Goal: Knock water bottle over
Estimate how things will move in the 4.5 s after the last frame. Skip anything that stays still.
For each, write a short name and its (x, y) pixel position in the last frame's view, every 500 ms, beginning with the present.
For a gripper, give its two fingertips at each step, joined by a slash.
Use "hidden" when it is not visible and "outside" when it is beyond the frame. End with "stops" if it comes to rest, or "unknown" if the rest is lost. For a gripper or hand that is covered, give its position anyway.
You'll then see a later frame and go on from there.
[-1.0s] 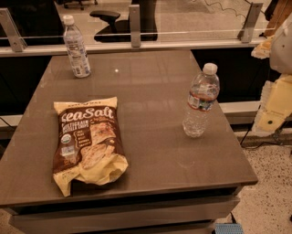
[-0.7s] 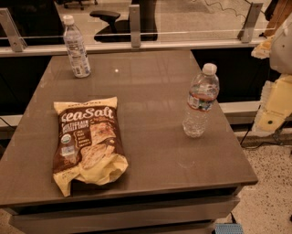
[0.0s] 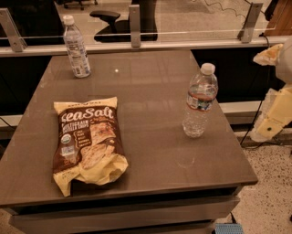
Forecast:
clear water bottle with red-edged label: (200, 101) (201, 101) (202, 101) (184, 104) (166, 106) (157, 108) (165, 106) (167, 106) (161, 112) (155, 119)
robot gripper: (254, 59)/(253, 138) (243, 73)/(238, 144) (224, 80)/(220, 142) (206, 82)/(201, 141) (188, 83)/(182, 141) (176, 84)/(168, 140) (175, 85)/(167, 141) (180, 84)/(172, 140) (187, 83)/(179, 139) (209, 73)/(203, 130)

